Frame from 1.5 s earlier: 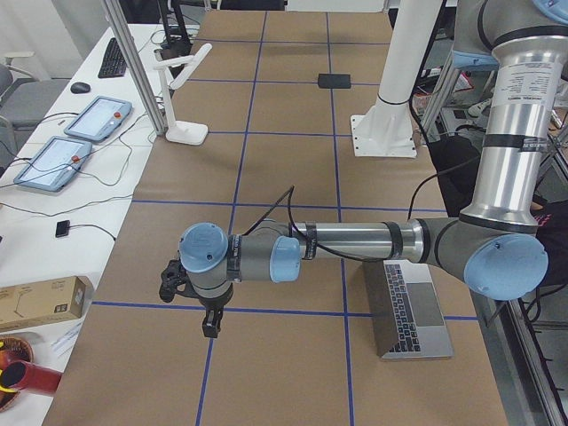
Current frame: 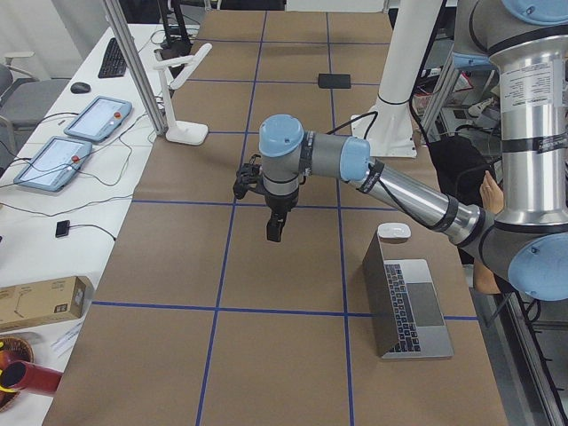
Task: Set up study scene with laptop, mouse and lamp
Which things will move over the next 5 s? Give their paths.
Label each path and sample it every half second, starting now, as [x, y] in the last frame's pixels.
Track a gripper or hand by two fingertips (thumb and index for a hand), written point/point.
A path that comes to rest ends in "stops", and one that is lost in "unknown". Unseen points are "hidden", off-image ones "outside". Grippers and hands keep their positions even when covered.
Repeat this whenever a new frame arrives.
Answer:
hand on the left: [493, 181]/[486, 172] [498, 182]/[486, 173] [502, 184]/[486, 174] [508, 184]/[498, 169] [506, 186]/[495, 171] [501, 188]/[488, 174] stops
robot's left gripper: [277, 240]/[287, 213] [296, 262]/[310, 235] [309, 271]/[328, 245] [321, 265]/[343, 241] [326, 262]/[350, 240] [337, 267]/[360, 244] [352, 277]/[373, 251] [361, 287]/[381, 260] [362, 292]/[384, 266] [361, 298]/[384, 273] [360, 302]/[384, 278]

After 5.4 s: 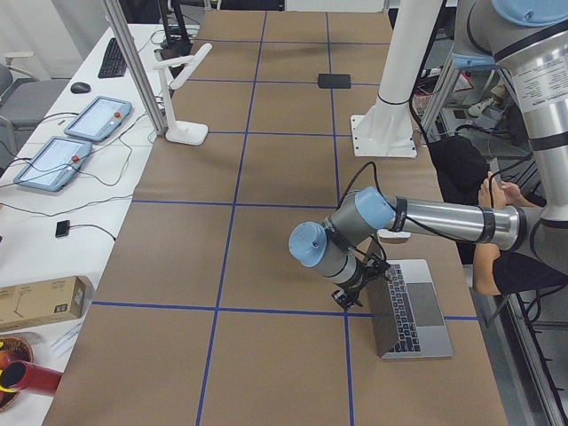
smartphone: [494, 173] [492, 173] [489, 172] [486, 173] [483, 174] [474, 177] [462, 182] stops
hand on the left: [501, 186]/[490, 172] [497, 184]/[488, 172] [494, 181]/[485, 172] [491, 183]/[481, 174] [488, 185]/[478, 175] [486, 185]/[476, 176] outside outside outside outside outside
hand on the right: [501, 183]/[502, 190] [498, 182]/[499, 189] [495, 181]/[496, 189] [494, 181]/[494, 189] [492, 182]/[491, 189] [483, 182]/[482, 193] [470, 183]/[468, 200] stops
robot's left gripper: [361, 303]/[385, 280] [361, 301]/[384, 277] [360, 299]/[381, 273] [363, 301]/[383, 275] [368, 307]/[388, 281] [370, 310]/[389, 283] [367, 312]/[387, 285] [364, 312]/[385, 286] [367, 312]/[388, 287] [375, 313]/[397, 288] [386, 319]/[409, 295]

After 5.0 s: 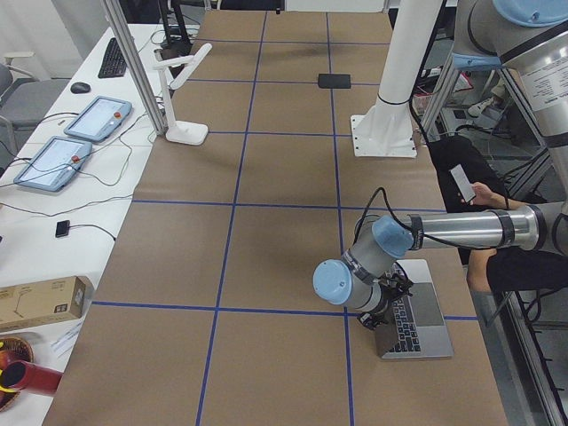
grey laptop: [408, 304] [408, 304] [408, 303] [408, 303] [407, 303] [406, 302] [404, 302] [403, 300] [404, 297] [404, 295] [404, 293]
hand on the left: outside outside outside outside outside outside [488, 195]/[485, 187] [487, 192]/[479, 189] [484, 190]/[471, 192] [482, 192]/[468, 192] [480, 195]/[464, 193]
robot's left gripper: [386, 320]/[409, 295] [388, 321]/[410, 296] [380, 322]/[403, 298] [373, 323]/[395, 300] [367, 319]/[386, 301] [367, 315]/[379, 303] [364, 312]/[372, 305] [363, 313]/[371, 307] [368, 316]/[371, 313] stops

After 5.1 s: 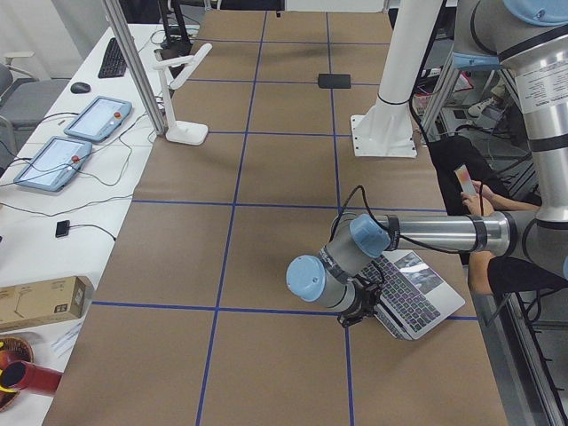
grey laptop: [404, 292] [402, 290] [401, 287] [395, 286] [389, 285] [380, 284] [356, 281] [336, 277] [318, 272] [307, 262] [294, 260]
robot's left gripper: [373, 313]/[374, 312] [375, 309]/[376, 308] [374, 307]/[375, 306] [373, 303]/[374, 302] [370, 301]/[371, 300] [366, 298]/[367, 297] [351, 295]/[353, 294] [330, 285]/[331, 284] [306, 273]/[307, 272] [289, 260]/[290, 259] [282, 266]/[283, 266]

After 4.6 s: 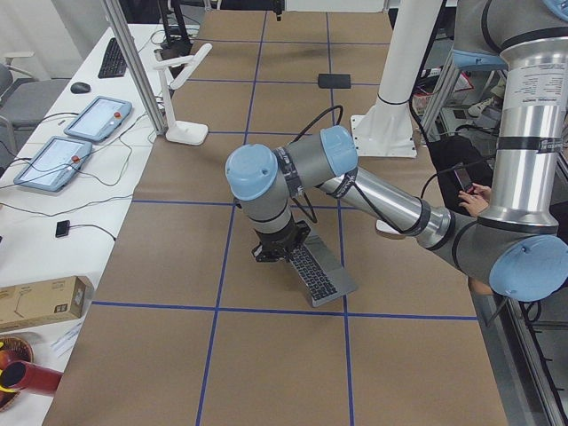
grey laptop: [305, 260] [291, 260] [278, 259] [275, 244] [272, 230] [270, 215] [271, 199] [274, 185] [277, 173] [279, 163] [281, 160]
hand on the left: [475, 193]/[460, 192] [472, 191]/[459, 189] [470, 189]/[458, 187] outside outside outside [482, 194]/[473, 189] [480, 194]/[469, 188] [477, 193]/[465, 186] stops
robot's left gripper: [288, 260]/[289, 259] [279, 268]/[280, 267] [257, 262]/[258, 261] [251, 248]/[253, 248] [245, 233]/[246, 232] [242, 215]/[243, 215] [245, 195]/[246, 194] [246, 174]/[247, 173] [250, 160]/[251, 159] [253, 149]/[254, 148] [253, 142]/[254, 142]

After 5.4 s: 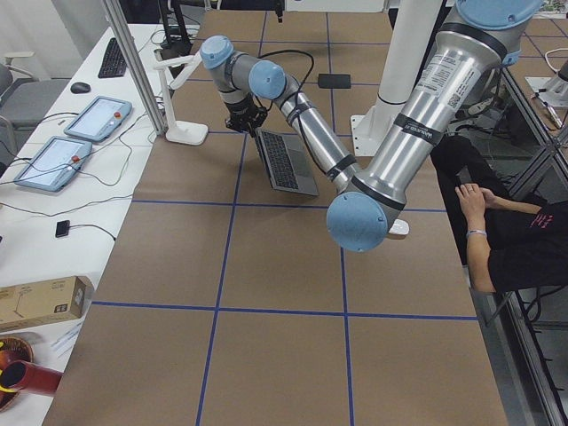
grey laptop: [282, 158] [281, 157] [277, 158] [274, 160] [269, 161] [264, 164] [261, 165] [258, 166] [255, 167] [252, 168] [249, 169]
robot's left gripper: [254, 136]/[255, 136] [253, 132]/[254, 131] [248, 129]/[249, 129] [245, 130]/[246, 130] [235, 133]/[236, 133] [227, 138]/[228, 138] [224, 139]/[225, 140] [216, 142]/[217, 142] [214, 143]/[215, 143] [215, 144]/[216, 144] [208, 141]/[222, 142]

